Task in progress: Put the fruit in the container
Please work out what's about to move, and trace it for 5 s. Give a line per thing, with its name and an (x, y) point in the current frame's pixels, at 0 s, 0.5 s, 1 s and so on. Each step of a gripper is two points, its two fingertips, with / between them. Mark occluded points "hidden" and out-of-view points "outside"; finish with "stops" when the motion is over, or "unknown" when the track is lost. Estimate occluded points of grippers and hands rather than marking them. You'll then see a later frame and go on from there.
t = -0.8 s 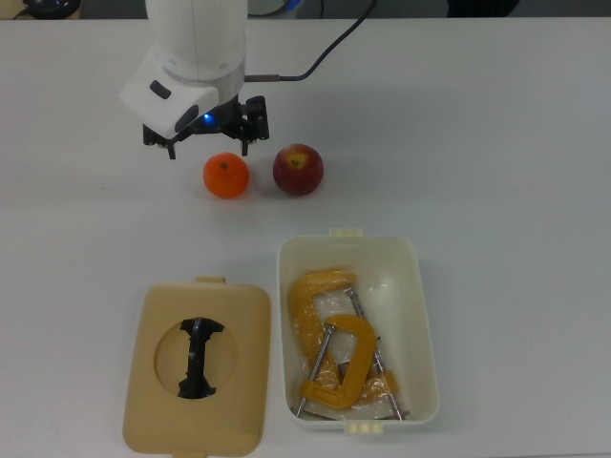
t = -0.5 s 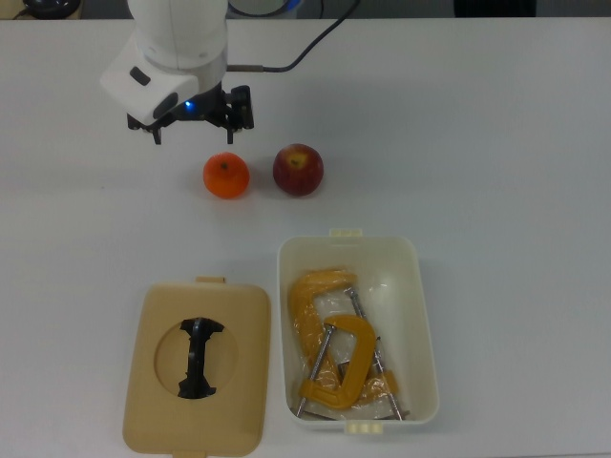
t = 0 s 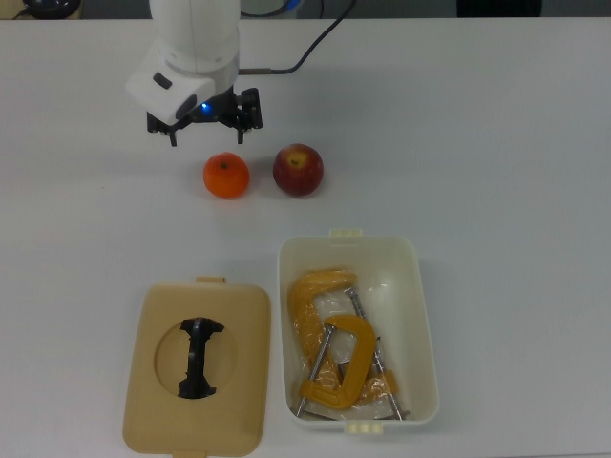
orange mandarin: (226, 176) (226, 176) (231, 176) (233, 188) (262, 212) (305, 260) (310, 296) stops
gripper: (177, 143)/(237, 140) (197, 162)/(252, 155) (207, 182)/(257, 174) (202, 190)/(247, 184) (215, 212)/(272, 206) (293, 256)/(349, 251) (273, 208)/(340, 203) (262, 155)/(319, 145) (265, 159)/(318, 147) (266, 171)/(313, 160) (270, 173)/(316, 163)

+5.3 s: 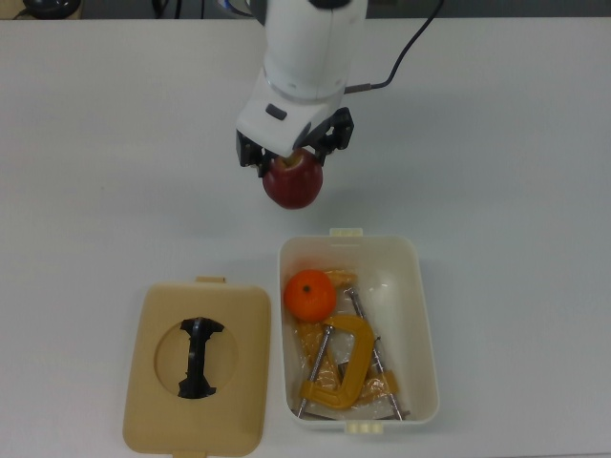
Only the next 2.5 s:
red apple: (292, 178) (309, 249) (320, 323) (327, 384) stops
gripper: (263, 173)/(316, 163) (278, 242)/(338, 236) (265, 207)/(333, 203) (217, 128)/(285, 125) (195, 135)/(262, 134) (188, 140)/(254, 139)

